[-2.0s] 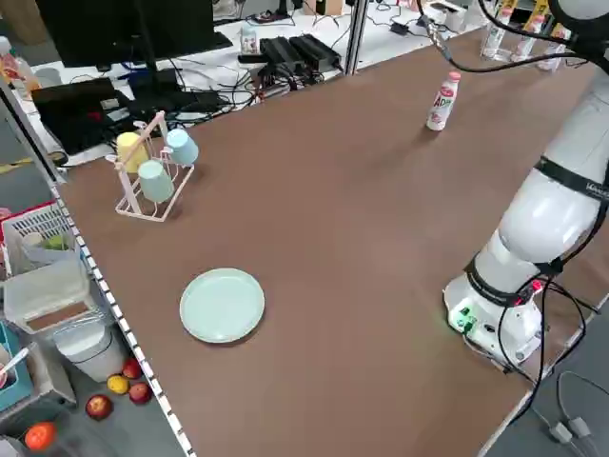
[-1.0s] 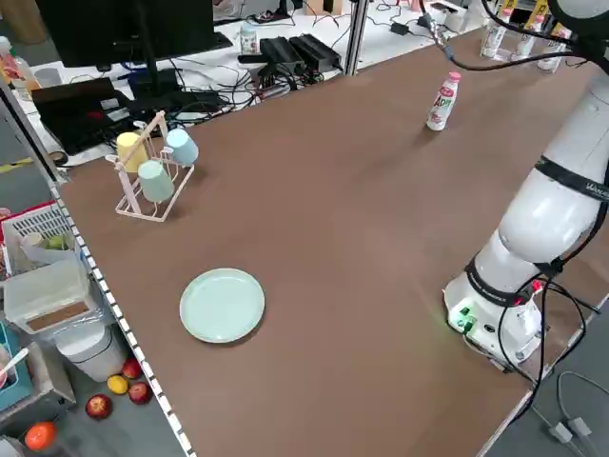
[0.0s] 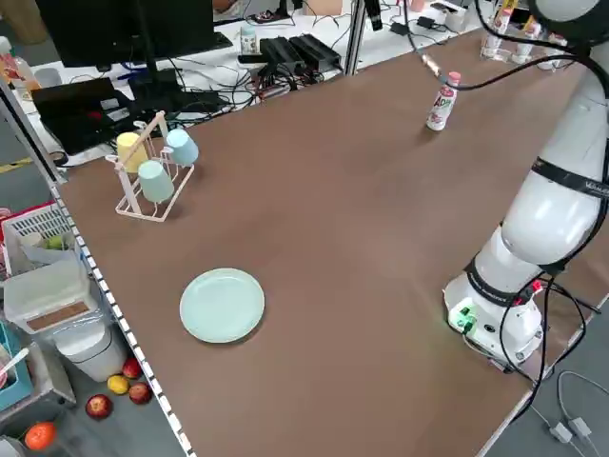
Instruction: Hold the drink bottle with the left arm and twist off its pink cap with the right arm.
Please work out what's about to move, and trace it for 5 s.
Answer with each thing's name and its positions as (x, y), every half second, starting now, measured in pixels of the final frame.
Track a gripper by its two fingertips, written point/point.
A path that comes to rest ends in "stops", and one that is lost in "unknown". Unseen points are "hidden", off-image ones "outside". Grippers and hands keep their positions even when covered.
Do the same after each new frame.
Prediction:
black robot gripper: (375, 27)/(381, 23) (385, 45)/(391, 39) (393, 57)/(399, 50) (399, 65)/(406, 56) (406, 73)/(412, 63) (413, 78)/(421, 66) (420, 83)/(430, 70) (428, 91)/(438, 76) (435, 97)/(444, 82) (440, 102)/(447, 86) (448, 106)/(448, 90)

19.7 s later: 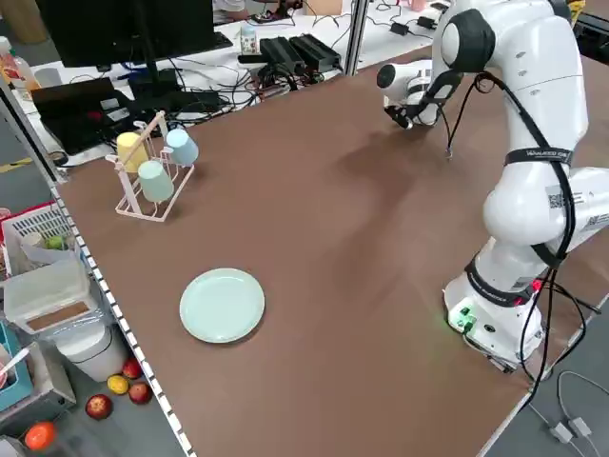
black robot gripper: (443, 109)/(435, 97) (443, 109)/(435, 97) (443, 109)/(435, 97) (443, 109)/(435, 97) (444, 110)/(434, 96) (443, 112)/(433, 95) (440, 113)/(432, 95) (437, 115)/(431, 94) (422, 116)/(427, 95) (407, 117)/(421, 94) (391, 118)/(413, 92)

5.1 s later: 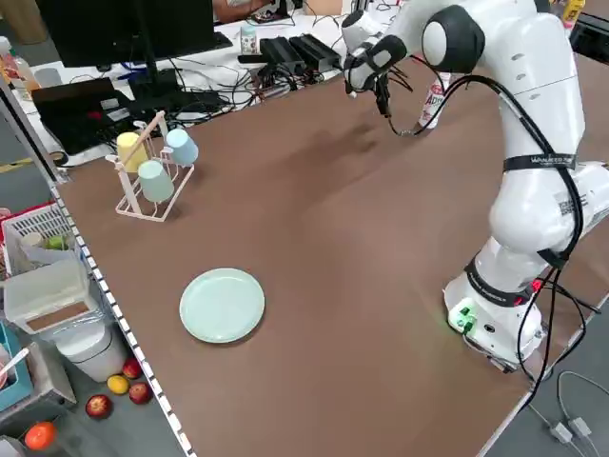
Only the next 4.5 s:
black robot gripper: (388, 118)/(412, 91) (368, 116)/(388, 94) (348, 114)/(364, 98) (329, 107)/(342, 95) (316, 83)/(332, 70) (316, 55)/(329, 45) (319, 26)/(327, 20) (320, 11)/(326, 7) (319, 17)/(325, 13) (318, 23)/(324, 19)

